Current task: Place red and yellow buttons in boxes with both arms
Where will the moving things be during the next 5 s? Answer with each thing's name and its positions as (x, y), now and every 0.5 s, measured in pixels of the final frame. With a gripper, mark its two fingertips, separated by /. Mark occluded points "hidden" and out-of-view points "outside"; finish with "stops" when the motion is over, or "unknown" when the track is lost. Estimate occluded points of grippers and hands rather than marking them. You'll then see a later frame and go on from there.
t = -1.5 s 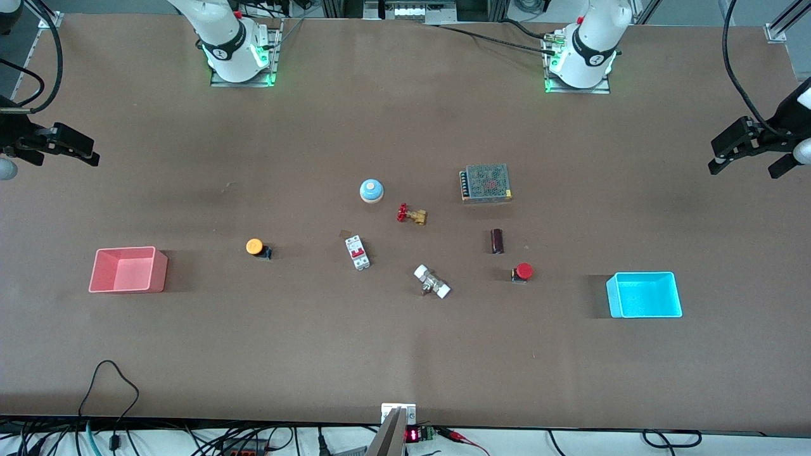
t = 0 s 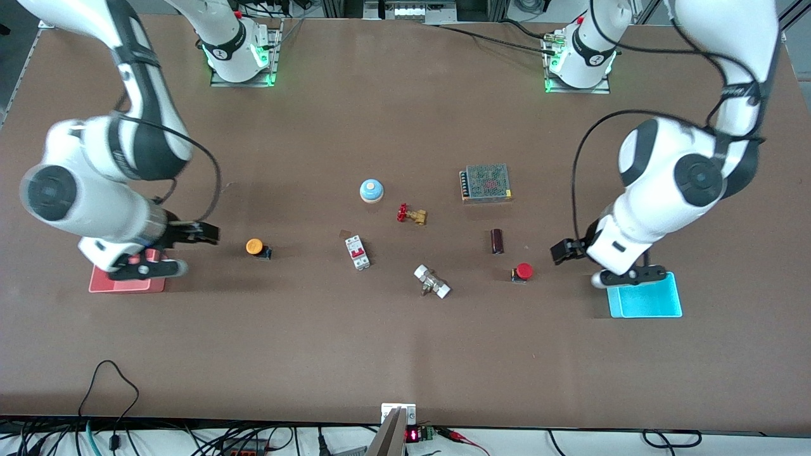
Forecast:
yellow push button: (258, 248) (258, 248) (258, 248) (258, 248) (258, 248) (251, 250) (209, 262) (142, 263) (123, 261) stops
red push button: (522, 272) (522, 272) hidden hidden hidden hidden (583, 288) (644, 291) stops
robot's left gripper: (554, 262)/(592, 258) (513, 275)/(546, 268) (502, 274)/(534, 267) (510, 277)/(535, 271) (510, 275)/(526, 271) (515, 277)/(527, 274) (566, 288)/(579, 285) (638, 294)/(652, 293) (641, 294)/(654, 293) (632, 297)/(649, 295) (632, 301)/(661, 298)
robot's right gripper: (175, 245)/(215, 241) (221, 257)/(257, 254) (236, 254)/(270, 249) (242, 251)/(275, 247) (242, 249)/(274, 245) (252, 248)/(267, 247) (213, 267)/(229, 266) (130, 267)/(147, 268) (119, 264)/(135, 262) (116, 261)/(132, 260) (122, 265)/(138, 263)

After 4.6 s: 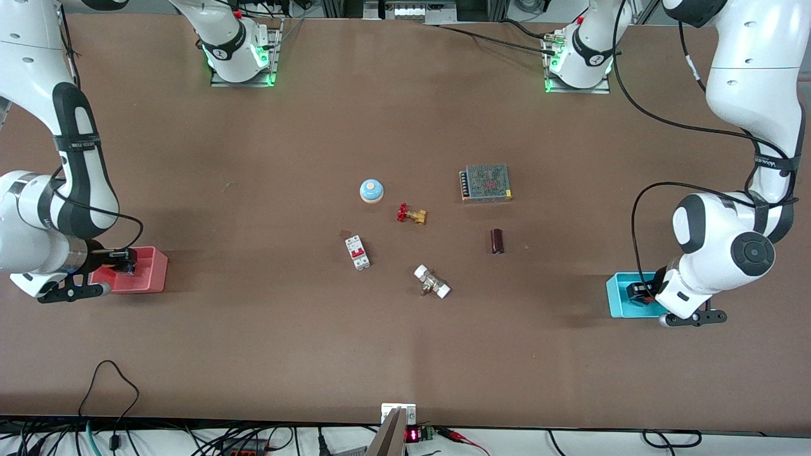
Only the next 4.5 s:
robot's left gripper: (631, 297)/(652, 295) (634, 304)/(668, 301) (662, 298)/(704, 295) (686, 248)/(737, 248) (691, 210)/(747, 212) (688, 197)/(743, 200) (692, 189)/(746, 192) (689, 189)/(744, 191) (685, 187)/(739, 191) unknown
robot's right gripper: (117, 262)/(133, 260) (123, 266)/(138, 264) (128, 268)/(143, 266) (109, 275)/(141, 271) (77, 272)/(117, 267) (82, 242)/(127, 238) (44, 180)/(91, 180) (42, 161)/(89, 163) (41, 157)/(89, 159) unknown

